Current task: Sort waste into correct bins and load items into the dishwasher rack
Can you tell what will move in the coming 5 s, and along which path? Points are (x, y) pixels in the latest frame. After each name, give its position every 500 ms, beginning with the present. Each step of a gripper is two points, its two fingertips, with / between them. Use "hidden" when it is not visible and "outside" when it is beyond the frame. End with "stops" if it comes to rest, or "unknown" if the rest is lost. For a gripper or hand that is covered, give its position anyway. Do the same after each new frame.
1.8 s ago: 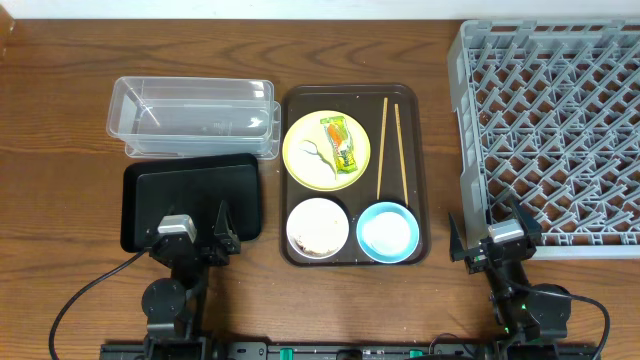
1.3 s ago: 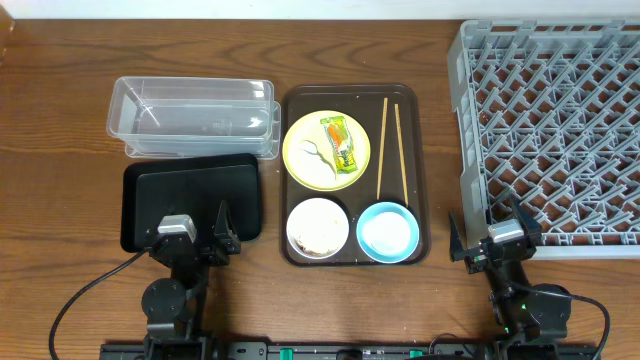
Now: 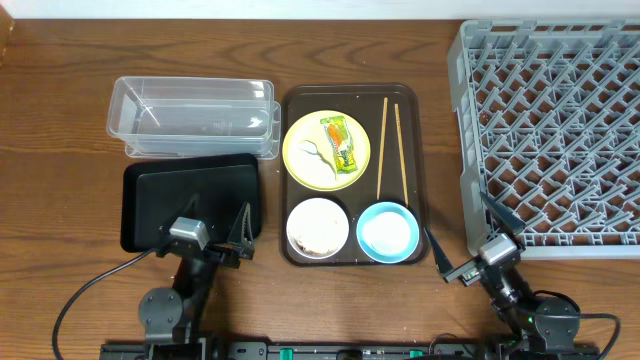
white cup: (388, 233) (388, 233) (388, 233) (388, 233) (388, 233) (355, 168) (344, 176) (349, 168) (386, 159) (495, 163) (526, 177)
robot's left gripper: (196, 195)/(245, 204) (208, 170)/(254, 179) (279, 172)/(307, 173) (344, 211)/(378, 222) (368, 225)/(369, 226) (330, 161)/(331, 161) (323, 169)/(323, 169) stops
robot's right gripper: (427, 228)/(478, 195) (437, 197)/(487, 165) (421, 170)/(460, 162) (438, 163)/(476, 167) (444, 165)/(485, 164) (436, 163)/(468, 153) (359, 199)/(373, 156) (341, 196)/(348, 168) (375, 175)/(387, 155) (516, 181)/(543, 197) (515, 183)/(540, 199)

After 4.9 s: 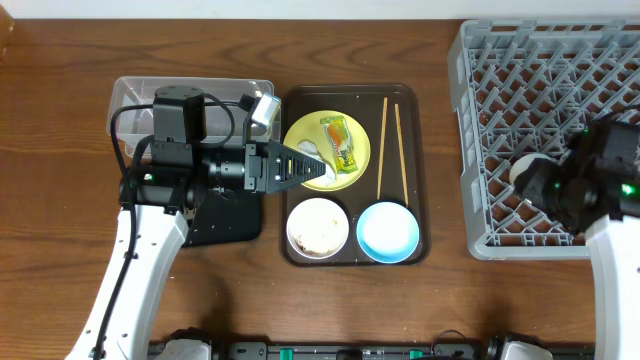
white cup: (533, 174) (500, 191) stops
crumpled white tissue: (316, 159) (316, 159) (316, 159) hidden hidden (311, 165) hidden (243, 120) (243, 120) (243, 120) hidden
green snack wrapper: (339, 144) (339, 144) (339, 144) (339, 144) (339, 144) (339, 144) (339, 144) (339, 144) hidden (325, 96) (250, 122)
robot's left gripper: (320, 169)/(324, 169) (320, 169)/(324, 168) (320, 182)/(344, 179) (303, 167)/(334, 168) (299, 168)/(321, 168) (309, 154)/(310, 154) (235, 109)/(254, 104) (300, 125)/(324, 125) (332, 158)/(349, 159) (316, 124)/(317, 124) (240, 119)/(259, 112)
robot's right gripper: (521, 181)/(547, 197) (489, 185)/(528, 210) (472, 137)/(512, 156) (431, 150)/(468, 155) (429, 152)/(465, 156) (429, 151)/(465, 156) (429, 152)/(465, 156) (429, 155)/(465, 160) stops

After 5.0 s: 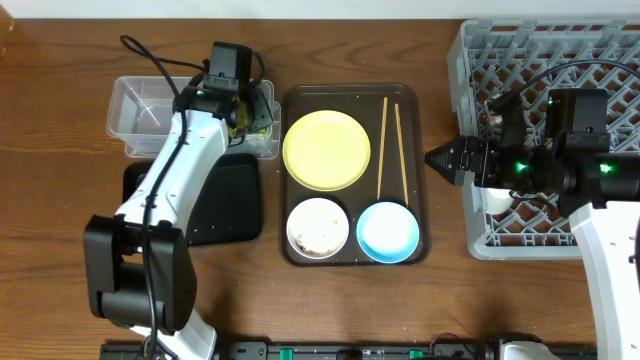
white bowl: (317, 228) (317, 228) (317, 228) (317, 228) (314, 223) (308, 216) (287, 205) (261, 194) (236, 183) (230, 182) (230, 185)
leftover rice: (317, 230) (317, 230) (317, 230) (317, 230) (314, 225) (308, 218) (284, 214) (255, 212) (227, 210) (221, 210) (221, 210)
robot's left gripper: (240, 119)/(259, 112) (235, 120)/(265, 111) (306, 195)/(334, 196) (337, 214)/(360, 216) (342, 219)/(343, 219) (336, 215)/(337, 215) (268, 176)/(270, 176) (226, 174)/(226, 174) (220, 176)/(220, 176) stops
robot's right gripper: (428, 157)/(465, 163) (428, 158)/(465, 163) (449, 153)/(494, 166) (463, 151)/(510, 169) stops

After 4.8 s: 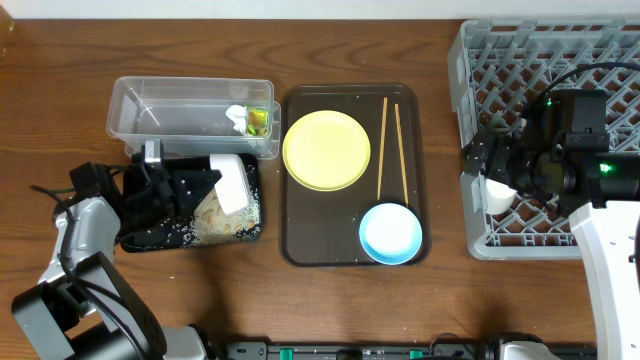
white bowl: (230, 183) (229, 187) (235, 189) (263, 198) (311, 226) (319, 225) stops
robot's left gripper: (219, 175)/(219, 175) (219, 176)/(219, 176) (222, 186)/(222, 185) (291, 195)/(292, 195) (329, 221)/(343, 224) (283, 181)/(318, 183) (256, 177)/(300, 182) (253, 178)/(302, 184) (231, 134)/(285, 139) (172, 185)/(226, 187) (191, 209)/(238, 211)
robot's right gripper: (464, 154)/(512, 171) (464, 154)/(512, 171) (464, 154)/(512, 171) (464, 153)/(512, 170) (464, 153)/(512, 170) (458, 152)/(506, 167) (455, 151)/(501, 164) stops

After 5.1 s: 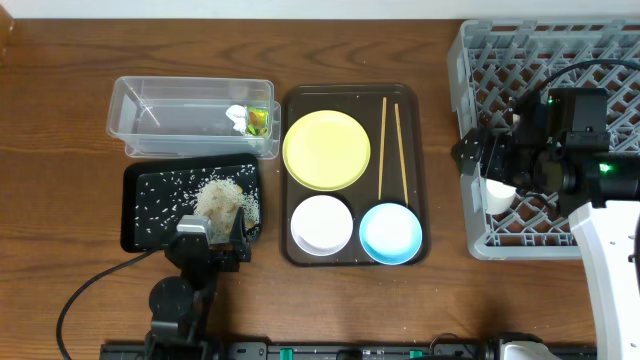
wooden chopstick: (401, 155) (401, 155) (401, 155) (401, 155) (401, 155) (403, 155) (501, 72) hidden hidden (478, 110) (478, 110)
wooden chopstick: (382, 148) (382, 148) (382, 148) (382, 148) (382, 148) (382, 148) (382, 148) (382, 148) (382, 148) (384, 148) (408, 141)
robot's right gripper: (454, 150)/(500, 164) (454, 150)/(500, 164) (454, 135)/(499, 150) (392, 157)/(415, 156) (393, 162)/(410, 162) (409, 159)/(409, 159) (498, 88)/(498, 88) (487, 98)/(494, 98) (411, 123)/(434, 122) (384, 141)/(397, 142) (400, 151)/(400, 151)

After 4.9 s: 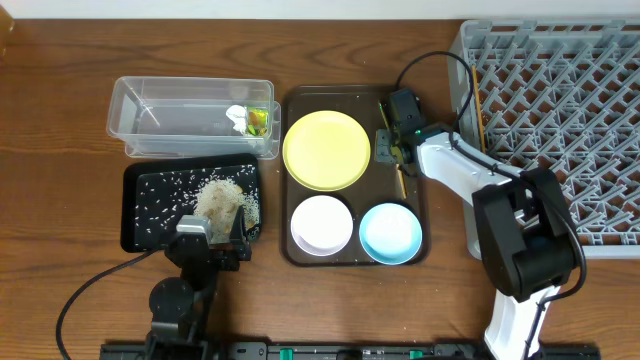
wooden chopstick: (393, 149) (470, 107) (495, 101) (488, 115) hidden (480, 118) hidden hidden hidden hidden hidden
light blue bowl: (390, 233) (390, 233) (390, 233) (390, 233) (390, 233) (394, 225) (416, 185) (438, 145) (490, 117) (515, 115) (518, 122)
robot's right gripper: (396, 148)/(397, 148) (449, 117)/(449, 117) (506, 94)/(506, 94) (471, 94)/(498, 96) (399, 150)/(424, 148) (392, 209)/(413, 204) (417, 231)/(417, 231) (462, 160)/(462, 160) (587, 118)/(587, 118) (566, 123)/(566, 123) (530, 130)/(533, 130)

